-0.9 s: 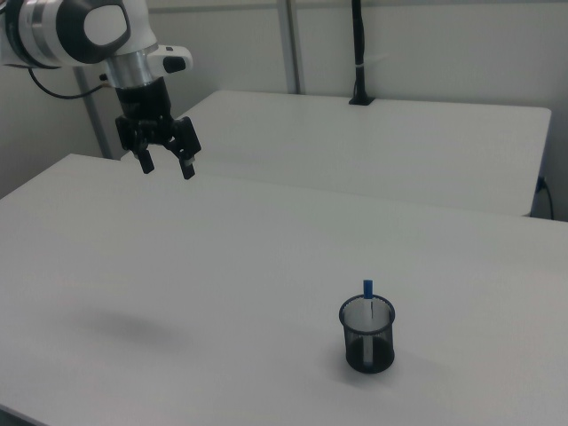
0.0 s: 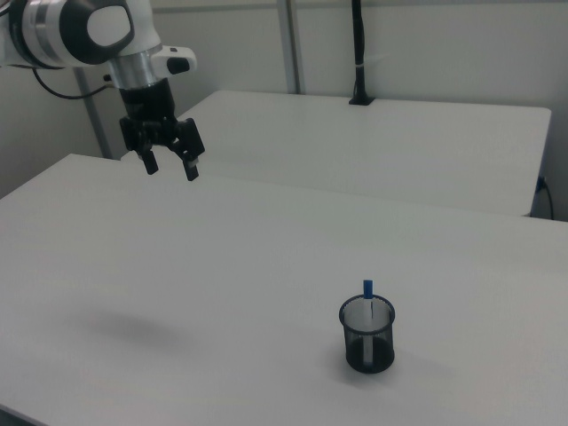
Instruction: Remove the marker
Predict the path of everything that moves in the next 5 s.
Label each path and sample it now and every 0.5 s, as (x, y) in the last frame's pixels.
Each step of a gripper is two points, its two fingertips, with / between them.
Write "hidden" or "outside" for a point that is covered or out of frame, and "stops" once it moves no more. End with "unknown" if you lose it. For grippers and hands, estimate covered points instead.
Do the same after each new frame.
blue and white marker: (368, 323) (368, 323) (368, 323) (368, 323) (368, 323) (369, 323) (368, 305) (328, 273) (309, 289) (294, 314) (291, 325)
gripper: (193, 178)/(157, 173) (259, 200)/(218, 195) (346, 239)/(300, 235) (383, 272)/(346, 269) (380, 290)/(360, 289) (376, 294)/(367, 293) (375, 271)/(365, 271) (341, 236)/(331, 235) (302, 255)/(293, 254) (303, 286)/(294, 284) (305, 289)/(279, 283)

